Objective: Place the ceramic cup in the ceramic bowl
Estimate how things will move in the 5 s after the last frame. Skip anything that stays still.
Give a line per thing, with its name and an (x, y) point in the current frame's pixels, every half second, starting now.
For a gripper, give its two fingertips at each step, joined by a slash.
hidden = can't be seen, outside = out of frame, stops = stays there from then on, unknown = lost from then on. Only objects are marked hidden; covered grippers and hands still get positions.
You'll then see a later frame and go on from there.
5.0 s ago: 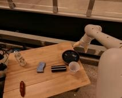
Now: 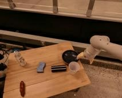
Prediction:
robot's right gripper: (78, 59)/(90, 63) (77, 60)/(90, 64) (77, 61)/(90, 65) (80, 63)/(86, 65) (81, 64)/(85, 65) (82, 61)/(85, 62) (77, 61)/(88, 63) (75, 64)/(87, 66) (75, 63)/(87, 66) (74, 63)/(87, 66) (76, 64)/(85, 66)

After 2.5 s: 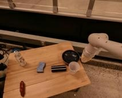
translucent white cup: (74, 68) (74, 68) (74, 68) (74, 68) (74, 68) (74, 68) (74, 68) (74, 67) (75, 68) (76, 69) (76, 70)
robot's right gripper: (82, 61)/(85, 62) (77, 61)/(88, 63) (75, 64)/(87, 66) (75, 63)/(87, 66) (74, 63)/(87, 66) (76, 64)/(85, 66) (78, 66)/(83, 66) (71, 69)/(83, 69) (68, 72)/(80, 72) (69, 67)/(81, 68) (70, 66)/(82, 66)

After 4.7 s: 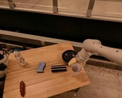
translucent white cup: (76, 70) (76, 70) (76, 70) (76, 69) (77, 69) (77, 68) (77, 67) (77, 66) (78, 65) (78, 62) (78, 59)
robot's right gripper: (69, 66)/(81, 66) (72, 65)/(83, 67) (75, 65)/(87, 67) (76, 67)/(87, 70) (79, 67)/(84, 68) (81, 68)/(82, 68) (81, 66)/(82, 67) (81, 66)/(82, 66) (82, 64)/(83, 64) (82, 61)/(83, 62) (82, 59)/(83, 60)

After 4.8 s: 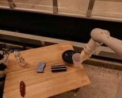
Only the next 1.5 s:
translucent white cup: (78, 60) (77, 58) (77, 56) (76, 55)
robot's right gripper: (82, 60)/(83, 60) (82, 58)/(84, 58) (81, 56)/(82, 56) (79, 55)/(81, 55)

